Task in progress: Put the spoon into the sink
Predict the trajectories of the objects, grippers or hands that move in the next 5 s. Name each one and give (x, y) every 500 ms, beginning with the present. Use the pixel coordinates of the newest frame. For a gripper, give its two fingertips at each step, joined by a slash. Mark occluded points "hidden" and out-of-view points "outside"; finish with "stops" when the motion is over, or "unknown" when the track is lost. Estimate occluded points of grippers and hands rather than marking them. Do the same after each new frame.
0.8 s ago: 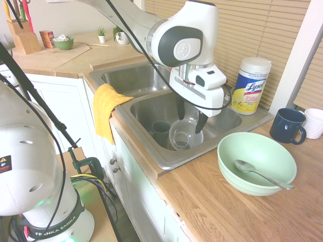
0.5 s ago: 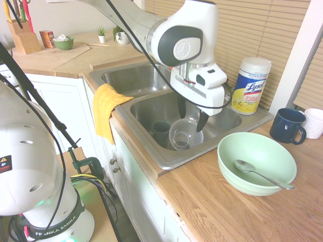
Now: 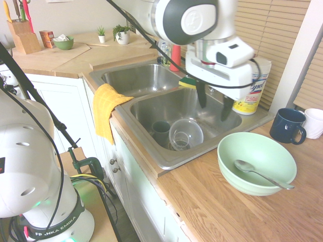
metal spoon: (262, 174) (262, 174) (262, 174) (262, 174) (262, 174) (262, 174) (262, 174) (261, 175) (267, 160) (276, 146) (255, 119)
gripper: (223, 116)/(205, 103) (247, 132)/(222, 117) (271, 150)/(241, 136) (276, 164)/(245, 151) (281, 170)/(248, 159) (280, 173)/(247, 163) (273, 176)/(252, 170) (262, 181)/(254, 178) (262, 164)/(262, 164) (275, 152)/(275, 152) (255, 116)/(255, 116)

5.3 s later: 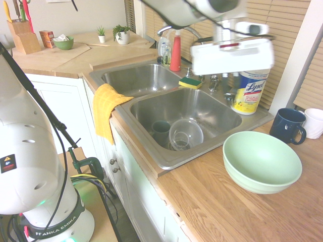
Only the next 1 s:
metal spoon: (230, 97) (184, 104) (180, 125)
gripper: (221, 100)/(221, 100) (182, 104)/(182, 104) (183, 130)/(183, 130)

